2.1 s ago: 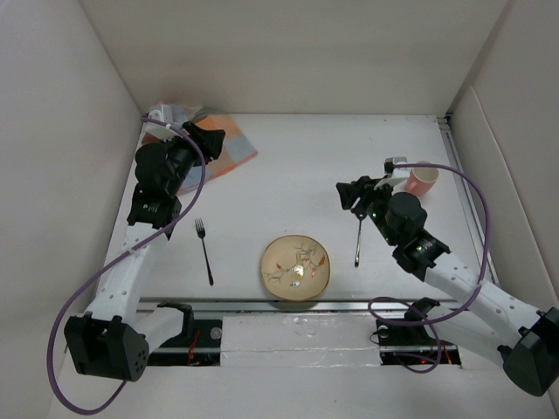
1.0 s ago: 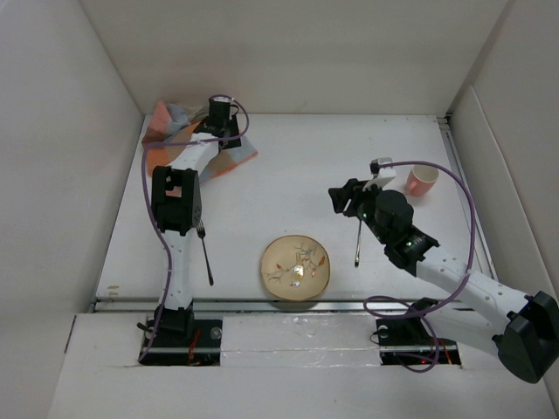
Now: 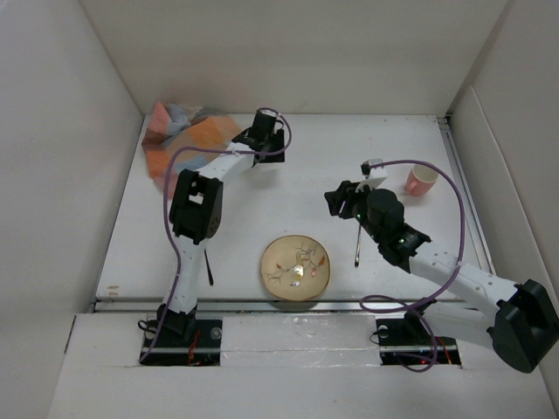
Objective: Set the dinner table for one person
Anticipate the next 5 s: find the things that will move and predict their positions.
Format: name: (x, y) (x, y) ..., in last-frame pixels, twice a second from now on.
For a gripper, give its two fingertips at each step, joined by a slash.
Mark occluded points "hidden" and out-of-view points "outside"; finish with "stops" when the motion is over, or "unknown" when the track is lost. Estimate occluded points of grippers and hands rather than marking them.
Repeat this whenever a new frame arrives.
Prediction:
checkered cloth placemat: (192, 150) (192, 150) (199, 149) (210, 155) (217, 155) (224, 154) (225, 154) (225, 154) (225, 154) (230, 156) (257, 164)
robot's left gripper: (264, 157)/(280, 157) (197, 162)/(210, 160) (242, 167)/(244, 167) (249, 159)/(265, 157) (212, 185)/(221, 183) (262, 179)/(264, 179) (270, 168)/(283, 165) (220, 163)/(221, 162) (216, 160)/(220, 159) (228, 173)/(230, 172) (228, 195)/(231, 193)
robot's right gripper: (326, 192)/(339, 190) (326, 191)/(339, 189) (324, 191)/(337, 189) (322, 193)/(335, 191) (325, 192)/(335, 190) (324, 191)/(336, 189) (328, 192)/(329, 191) (291, 190)/(304, 188) (277, 187)/(287, 189) (293, 182)/(293, 182) (338, 165)/(338, 165)

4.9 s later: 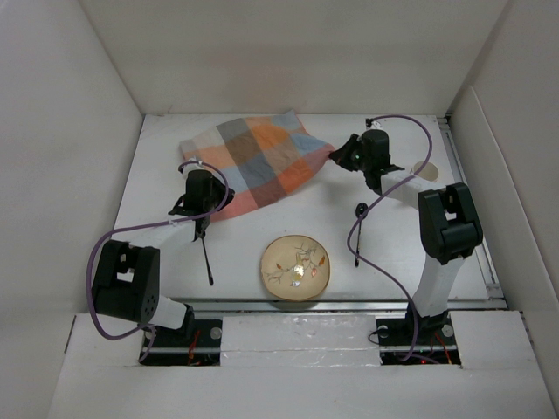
checkered cloth placemat: (253, 164) (272, 166) (286, 166) (287, 164) (287, 163) (287, 163) (286, 167) (283, 169) (282, 169) (282, 164) (281, 164)
robot's left gripper: (231, 191)/(232, 190) (229, 187)/(235, 183) (248, 153)/(252, 151) (228, 159)/(251, 148) (219, 213)/(229, 204) (225, 209)/(234, 199) (230, 206)/(231, 205) (223, 211)/(229, 205) (225, 220)/(228, 218) (219, 184)/(220, 182) (222, 188)/(224, 186)
robot's right gripper: (330, 156)/(330, 156) (345, 171)/(345, 171) (360, 174)/(360, 174) (354, 177)/(362, 181) (363, 160)/(378, 167) (359, 161)/(376, 166) (357, 164)/(374, 169) (354, 188)/(370, 194) (353, 186)/(369, 192) (348, 197)/(359, 201) (328, 201)/(341, 208)

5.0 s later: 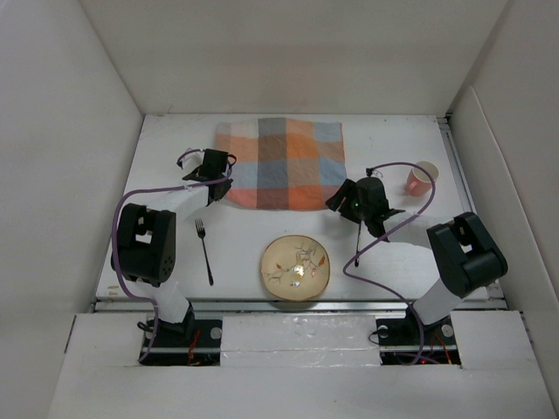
checkered cloth placemat: (281, 164) (281, 164) (280, 160) (282, 168) (292, 140) (286, 131) (284, 161) (284, 176) (285, 181) stops
robot's left gripper: (222, 188)/(224, 187) (219, 182)/(220, 181) (194, 126)/(195, 125) (182, 89)/(183, 87) (207, 103)/(209, 101) (205, 124)/(206, 123) (213, 197)/(214, 195) (209, 214)/(213, 210) (208, 197)/(211, 194) (224, 171)/(226, 171) (227, 180)/(229, 180)
robot's right gripper: (328, 201)/(341, 208) (333, 193)/(337, 197) (347, 134)/(347, 134) (385, 90)/(385, 90) (352, 87)/(352, 87) (351, 127)/(351, 127) (341, 186)/(341, 186) (341, 206)/(347, 207) (351, 196)/(359, 197) (326, 254)/(339, 252) (314, 261)/(314, 261)

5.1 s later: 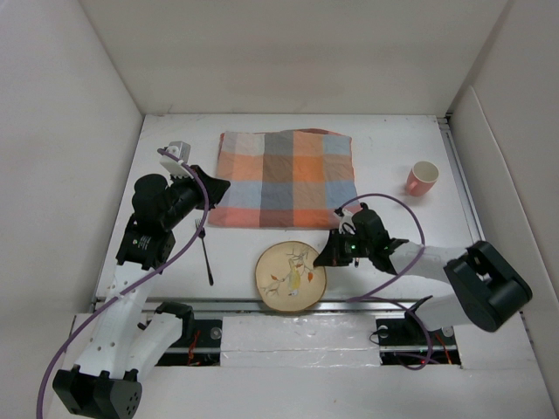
beige plate with bird pattern: (291, 276) (271, 186) (271, 180) stops
dark metal fork: (204, 250) (204, 250) (204, 250) (204, 250) (204, 250) (204, 250) (204, 250) (204, 249) (205, 234) (216, 182) (237, 175)
robot's left gripper: (226, 181)/(228, 181) (224, 181)/(227, 181) (222, 182)/(226, 182) (222, 182)/(225, 181) (209, 189)/(215, 188) (200, 218)/(209, 213) (199, 250)/(210, 244) (202, 250)/(204, 249) (202, 241)/(204, 240) (231, 173)/(233, 173) (232, 168)/(234, 168)
robot's right gripper: (313, 263)/(313, 263) (297, 177)/(297, 177) (294, 170)/(294, 170) (295, 171)/(296, 172) (295, 152)/(310, 157) (326, 170)/(343, 173) (342, 160)/(358, 162) (350, 161)/(366, 164) (356, 161)/(371, 164) (351, 162)/(366, 165) (347, 165)/(361, 168)

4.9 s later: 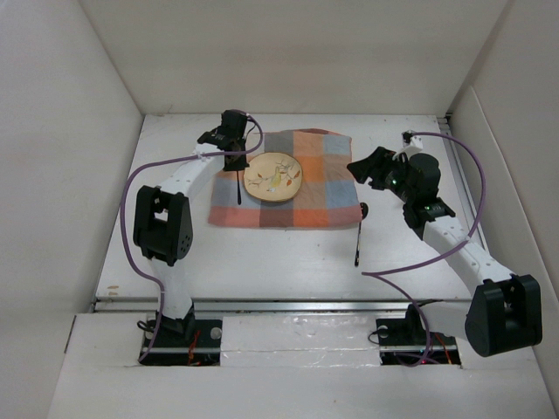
dark metal spoon: (360, 231) (360, 231) (360, 231) (360, 231) (360, 231) (360, 231) (360, 231) (360, 231) (363, 219) (352, 192) (317, 175)
robot's left gripper: (237, 168)/(239, 168) (235, 174)/(237, 174) (230, 173)/(238, 173) (242, 151)/(244, 151) (237, 189)/(241, 190) (232, 200)/(236, 202) (229, 203)/(234, 205) (223, 204)/(228, 206) (216, 202)/(222, 205) (218, 201)/(224, 203) (220, 199)/(226, 201)
robot's right gripper: (347, 165)/(362, 168) (347, 165)/(361, 168) (344, 167)/(358, 169) (353, 174)/(353, 174) (364, 230)/(370, 232) (351, 226)/(358, 227) (355, 229)/(362, 231) (360, 228)/(362, 228) (371, 237)/(371, 237) (350, 174)/(350, 174) (318, 172)/(318, 172)

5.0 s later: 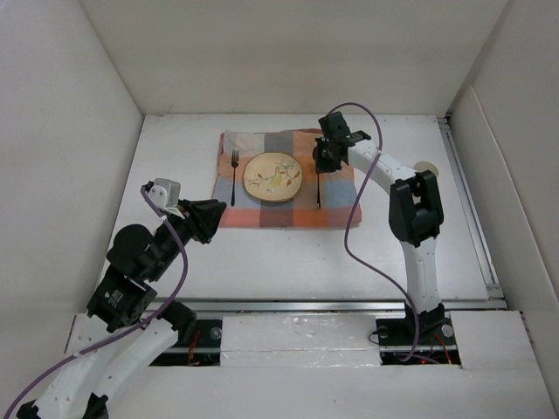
pink mug: (422, 178) (422, 178) (422, 178) (422, 178) (422, 178) (407, 159) (387, 132) (356, 115) (346, 127) (339, 139) (338, 141)
robot's right gripper: (318, 172)/(318, 172) (314, 166)/(314, 166) (315, 169)/(317, 169) (338, 148)/(339, 148) (411, 158)/(423, 164) (412, 165)/(421, 170) (407, 159)/(408, 159) (348, 107)/(349, 107) (335, 127)/(337, 127) (330, 135)/(332, 135) (324, 132)/(340, 133)

